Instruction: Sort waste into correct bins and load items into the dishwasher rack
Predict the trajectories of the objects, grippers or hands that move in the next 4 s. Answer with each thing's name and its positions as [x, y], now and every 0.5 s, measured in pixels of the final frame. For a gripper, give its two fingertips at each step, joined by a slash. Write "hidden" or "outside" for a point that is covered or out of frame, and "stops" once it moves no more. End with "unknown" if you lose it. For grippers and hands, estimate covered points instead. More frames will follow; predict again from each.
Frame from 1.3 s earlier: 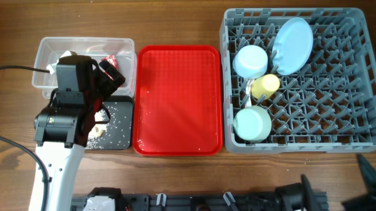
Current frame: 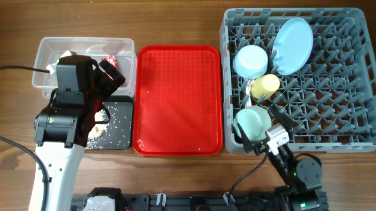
robot's left gripper: [88, 89]/[114, 68] [88, 89]/[114, 68] [88, 89]/[114, 68] [77, 94]/[103, 73] [69, 158]/[96, 139] [77, 115]/[99, 110] [101, 108]/[121, 106] [97, 114]/[122, 109] [97, 114]/[122, 109]

